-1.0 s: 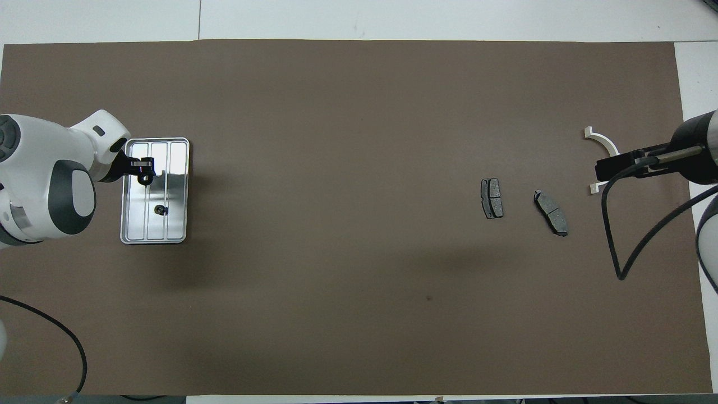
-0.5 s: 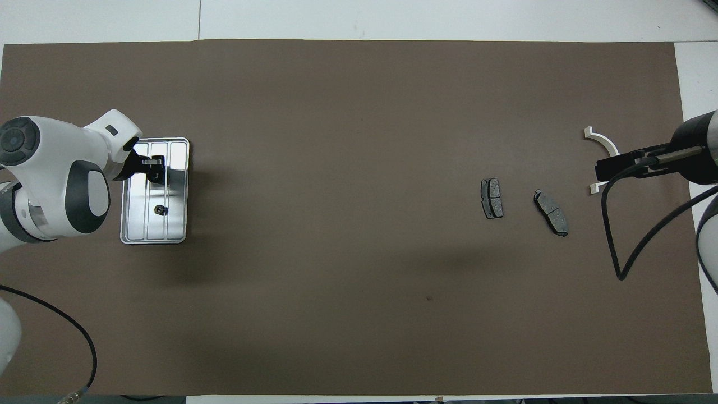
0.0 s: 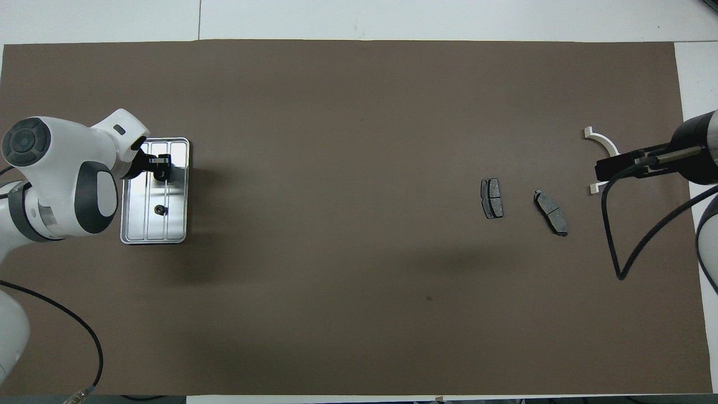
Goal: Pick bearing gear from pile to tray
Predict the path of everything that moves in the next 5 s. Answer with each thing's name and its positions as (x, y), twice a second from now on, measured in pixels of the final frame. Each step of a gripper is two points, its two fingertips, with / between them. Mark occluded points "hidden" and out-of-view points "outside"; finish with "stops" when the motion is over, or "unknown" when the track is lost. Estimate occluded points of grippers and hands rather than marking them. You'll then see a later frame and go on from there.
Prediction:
robot's left gripper: (166, 165)/(153, 166) (175, 164)/(142, 167) (154, 160)/(112, 163) (93, 165)/(42, 171) (51, 202)/outside (60, 189)/outside (64, 176)/(3, 178) (67, 171)/(5, 171) (67, 171)/(6, 170) (67, 171)/(6, 170) (78, 169)/(17, 167)

